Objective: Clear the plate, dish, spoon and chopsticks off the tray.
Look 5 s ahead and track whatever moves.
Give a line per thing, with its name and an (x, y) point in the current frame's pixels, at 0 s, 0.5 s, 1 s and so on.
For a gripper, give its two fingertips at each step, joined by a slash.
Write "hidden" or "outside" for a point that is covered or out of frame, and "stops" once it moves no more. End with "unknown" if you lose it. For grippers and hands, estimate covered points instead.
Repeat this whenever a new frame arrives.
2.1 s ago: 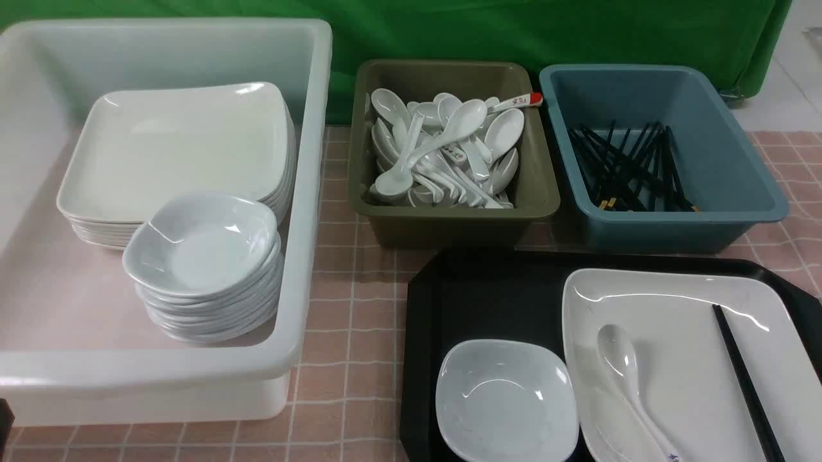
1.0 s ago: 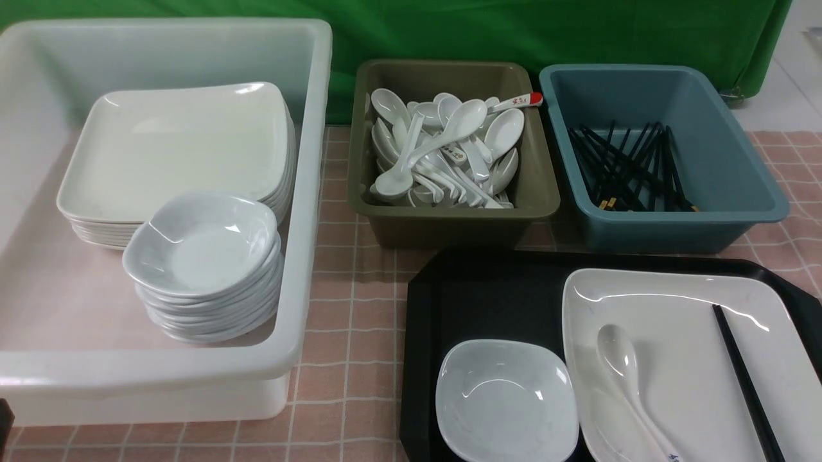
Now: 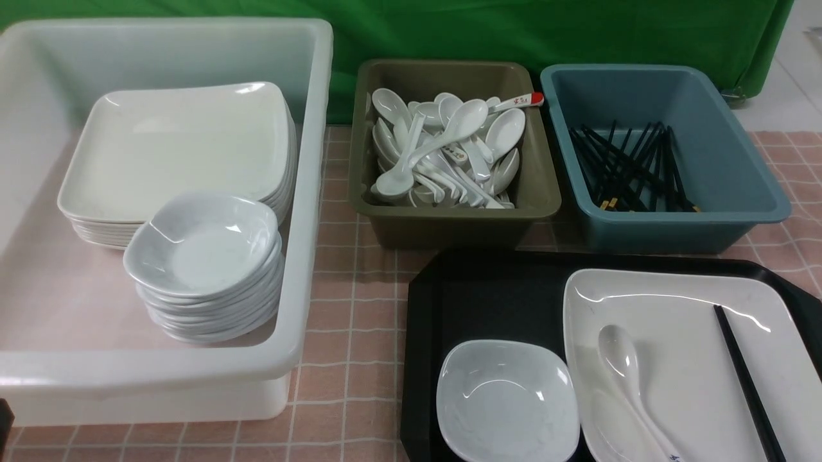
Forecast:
black chopsticks: (749, 388) (749, 388) (749, 388) (748, 382) (718, 222) (692, 107) (685, 172) stops
robot's left gripper: (21, 414)/(24, 415) (21, 414)/(24, 415) (21, 414)/(24, 415) (21, 414)/(24, 415) (21, 414)/(24, 415) (21, 414)/(24, 415) (21, 414)/(24, 415) outside (155, 265)/(158, 265) (463, 351)/(467, 352) (641, 444)/(684, 457)
robot's right gripper: outside outside (760, 449)/(812, 451) (773, 457)/(792, 456) (761, 91)/(780, 92) (661, 114)/(693, 121) (794, 132)/(800, 133) outside outside outside outside

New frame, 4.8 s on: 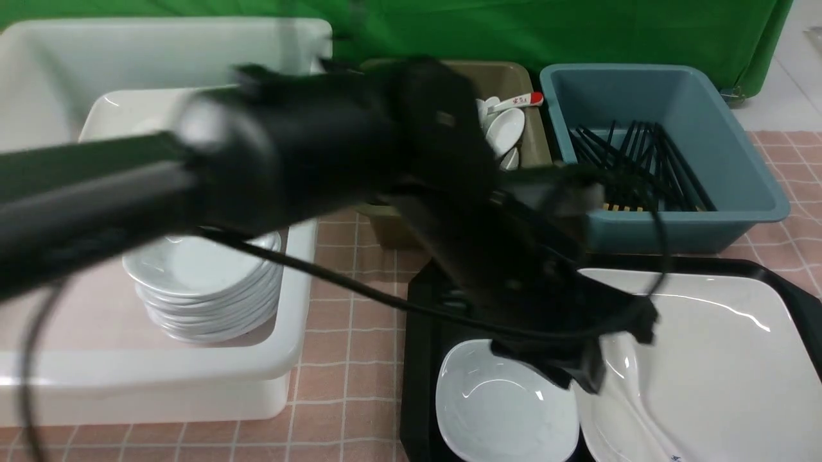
white spoon with blue mark: (636, 390) (636, 390) (636, 390) (636, 390) (636, 390) (641, 388) (641, 388) (641, 389) (597, 314) (523, 189) (473, 115)
robot's left gripper: (606, 409)/(629, 415) (668, 461)/outside (674, 460)/(724, 460) outside (654, 453)/(687, 454) (648, 361)/(694, 371) (643, 338)/(688, 360) (642, 379)/(686, 402) (646, 360)/(652, 362) (552, 137)/(559, 138) (459, 73)/(481, 69)

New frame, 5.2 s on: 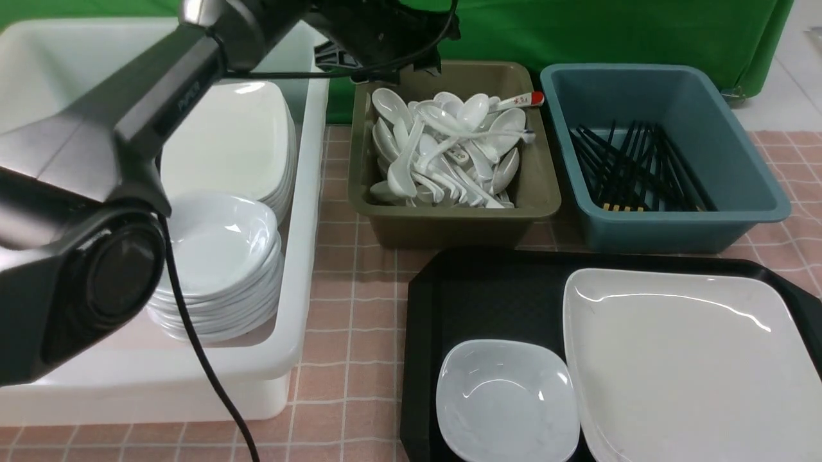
small white dish: (506, 402) (506, 402) (506, 402) (505, 401) (506, 396) (504, 336) (422, 180) (201, 189) (172, 212) (203, 240) (203, 240)
robot's left gripper: (444, 86)/(480, 80) (480, 179)/(480, 179) (481, 341)/(500, 361) (500, 340)/(518, 383) (506, 367)/(516, 393) (536, 331)/(538, 334) (350, 102)/(353, 104) (127, 180)/(130, 178) (144, 206)/(151, 203) (123, 220)/(156, 208) (107, 145)/(110, 144)

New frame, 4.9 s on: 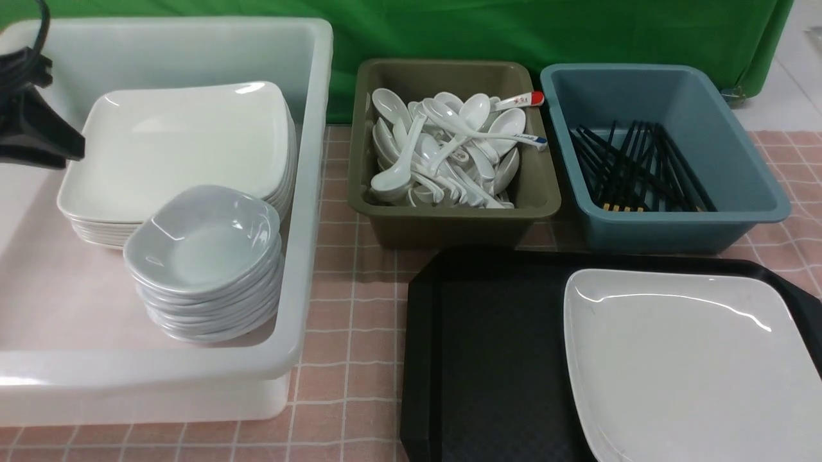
white square plate: (694, 377) (694, 377) (693, 378) (691, 377) (682, 372) (653, 360) (645, 368) (656, 366) (673, 318) (593, 144) (325, 29)
robot's left gripper: (106, 153)/(119, 148) (104, 138)/(104, 138) (104, 137)/(104, 137) (113, 129)/(113, 129) (113, 128)/(113, 128) (113, 128)/(113, 128) (113, 128)/(113, 128) (113, 129)/(113, 129) (113, 129)/(113, 129) (81, 84)/(81, 84) outside
robot's right gripper: outside outside outside outside (802, 454)/outside (765, 425)/(799, 440) (766, 447)/(790, 458) (791, 418)/(800, 422) outside (793, 127)/(799, 134) (433, 24)/(439, 31)

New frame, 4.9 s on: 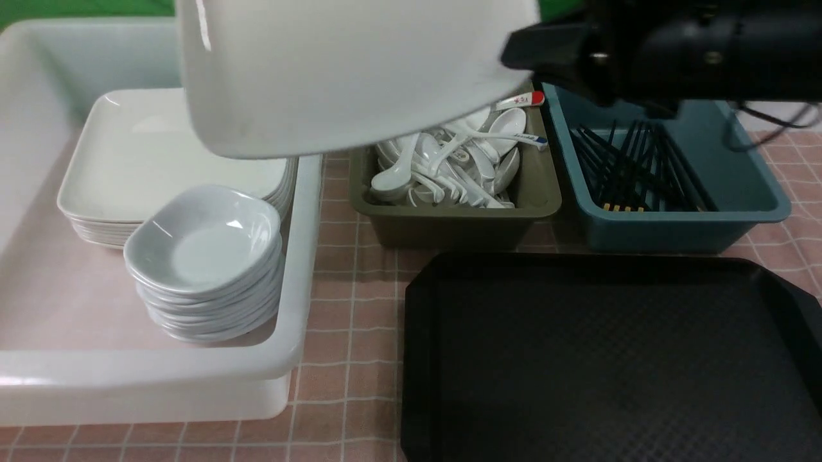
white square plate: (356, 32) (202, 18) (117, 24) (136, 58) (150, 64) (168, 71) (181, 114) (180, 132) (175, 140) (171, 148) (171, 148)
robot's right gripper: (517, 42)/(523, 49) (207, 9)/(214, 17) (231, 67)/(236, 73) (241, 97)/(247, 103) (243, 94)/(252, 103) (253, 88)/(263, 96) (267, 81)/(285, 97) (272, 59)/(300, 80) outside outside outside

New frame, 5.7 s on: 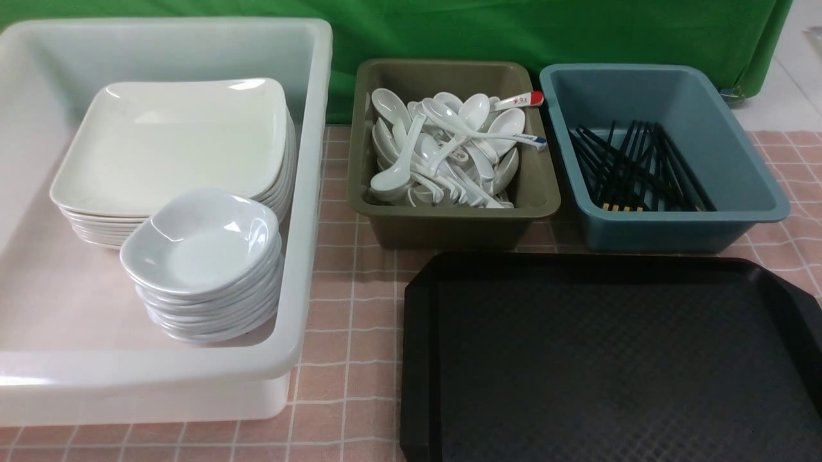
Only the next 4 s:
robot's left gripper: outside outside (62, 8)/(62, 8) (171, 202)/(171, 202) (76, 350)/(76, 350) (72, 381)/(72, 381) outside (9, 415)/(9, 415) (9, 415)/(9, 415)

